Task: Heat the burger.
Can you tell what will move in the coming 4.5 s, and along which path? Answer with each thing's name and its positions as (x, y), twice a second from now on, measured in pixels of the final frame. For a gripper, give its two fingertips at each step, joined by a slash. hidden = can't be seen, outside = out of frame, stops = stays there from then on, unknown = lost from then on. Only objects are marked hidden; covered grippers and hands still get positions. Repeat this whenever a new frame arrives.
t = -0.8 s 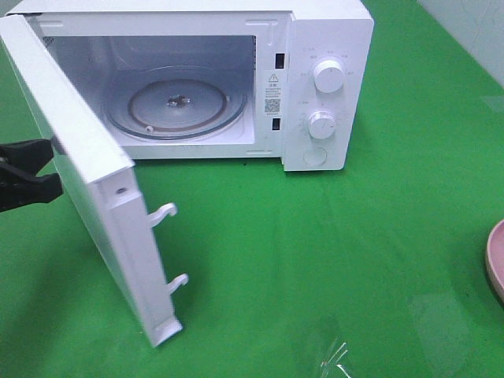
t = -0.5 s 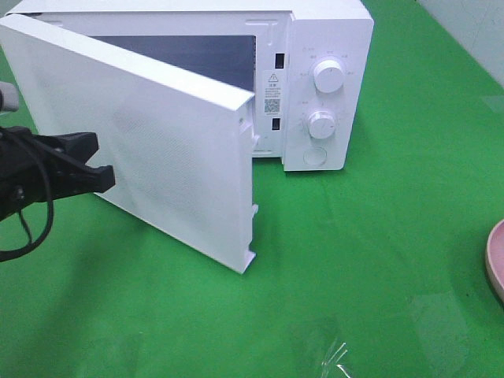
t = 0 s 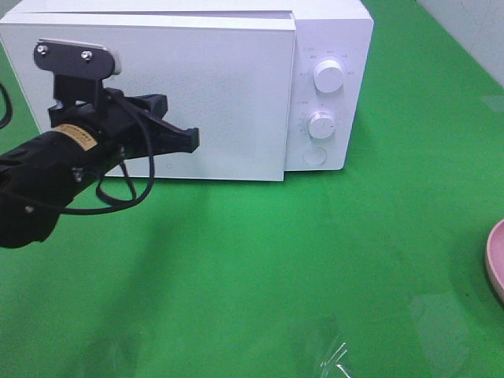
black gripper: (197, 139)/(166, 104) (264, 118)/(232, 87) (262, 151)/(238, 116) (242, 197)/(229, 156) (223, 244)/(220, 197) outside outside outside outside outside

